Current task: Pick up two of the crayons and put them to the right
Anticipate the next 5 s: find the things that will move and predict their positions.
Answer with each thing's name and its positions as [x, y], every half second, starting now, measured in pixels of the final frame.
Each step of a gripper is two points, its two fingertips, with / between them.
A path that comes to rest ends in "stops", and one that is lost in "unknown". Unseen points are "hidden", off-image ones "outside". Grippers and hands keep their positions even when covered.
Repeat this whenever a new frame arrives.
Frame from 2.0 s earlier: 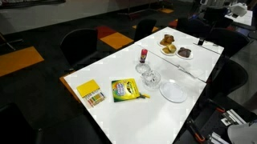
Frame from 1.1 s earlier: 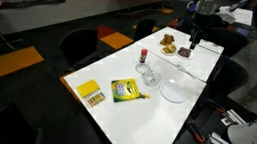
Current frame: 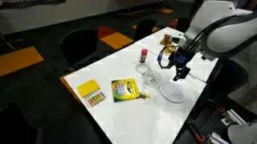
gripper: [168, 68]/[174, 79] [165, 74]/[169, 85] [165, 73]/[168, 84] [163, 73]/[163, 83] [156, 88]/[156, 99] [156, 94]/[156, 106] [155, 86]/[153, 97] [154, 83]/[152, 94] [153, 82]/[150, 91] [146, 84]/[144, 93] [151, 84]/[148, 93]

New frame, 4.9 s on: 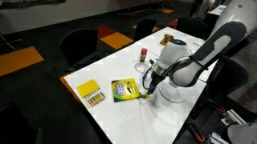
gripper: [150, 85]/[148, 94] [148, 91]/[145, 102] [145, 95]/[141, 107] [145, 95]/[140, 108] [144, 95]/[140, 108] [148, 96]/[144, 110] [153, 94]/[149, 106] [157, 94]/[155, 106] [155, 91]/[155, 102] [152, 87]/[151, 98] [150, 88]/[150, 99]

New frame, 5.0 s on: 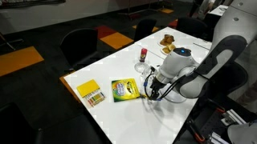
yellow marker: [142, 94] [142, 94] [142, 94] [142, 95] [147, 105] [153, 112] [156, 113] [158, 100] [159, 83] [161, 70] [168, 67]
yellow and green Crayola box: [125, 90] [125, 90] [125, 90] [125, 90] [129, 95] [131, 99] stops
gray marker: [137, 95] [137, 95] [137, 95] [137, 95] [138, 105] [142, 111] stops
gripper: [150, 88]/[150, 99] [148, 90]/[147, 99] [146, 93]/[146, 96] [146, 94]/[146, 96] [151, 105]/[150, 107] [161, 113]/[160, 115] [167, 117]/[166, 119] [164, 105]/[163, 107] [164, 84]/[163, 85] [166, 75]/[165, 76] [172, 71]/[171, 72]

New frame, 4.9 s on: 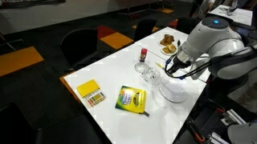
yellow marker: [164, 69] [179, 61] [184, 62] [180, 67] [177, 72] [175, 74] [175, 74] [175, 74] hidden hidden hidden
gripper: [169, 73]/[168, 75] [182, 65]/[181, 66] [187, 66]/[186, 67] [181, 73]/[179, 74] [180, 75]/[178, 76] [177, 74]/[173, 79] [174, 74]/[169, 81] [167, 78]/[164, 87] [156, 80]/[154, 91] [152, 86]/[148, 95] [150, 89]/[144, 98]

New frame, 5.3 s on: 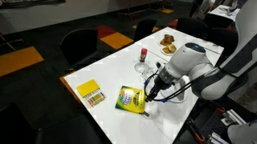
yellow and green Crayola box: [131, 100] [131, 100] [131, 100] [130, 99] [129, 97] [126, 95] [122, 93] [119, 93] stops
gray marker: [142, 111] [142, 111] [142, 111] [141, 110] [139, 108] [137, 106] [133, 102] [129, 102] stops
gripper: [151, 91]/[146, 100] [155, 97]/[152, 107] [152, 100]/[151, 104] [148, 108]/[148, 108] [143, 108]/[143, 108] [140, 101]/[140, 102] [135, 97]/[135, 97] [132, 98]/[132, 98] [131, 98]/[131, 98] [135, 98]/[135, 98] [137, 95]/[134, 99]

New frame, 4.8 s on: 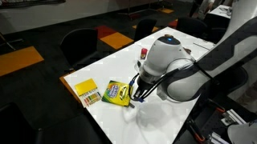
yellow and green Crayola box: [117, 93] [117, 93] [117, 93] [117, 93] [117, 93] [118, 98] [117, 96] [116, 100] [116, 105] [118, 109] [127, 113]
gray marker: [127, 103] [127, 103] [127, 103] [127, 103] [127, 103] hidden hidden hidden hidden [129, 123] [139, 127]
gripper: [136, 97]/[135, 99] [139, 93]/[134, 100] [143, 97]/[135, 106] [141, 98]/[135, 104] [136, 98]/[131, 104] [131, 105]/[124, 113] [128, 106]/[125, 110] [128, 107]/[126, 108] [128, 109]/[126, 110] [133, 128]/[131, 130] [142, 132]/[141, 134]

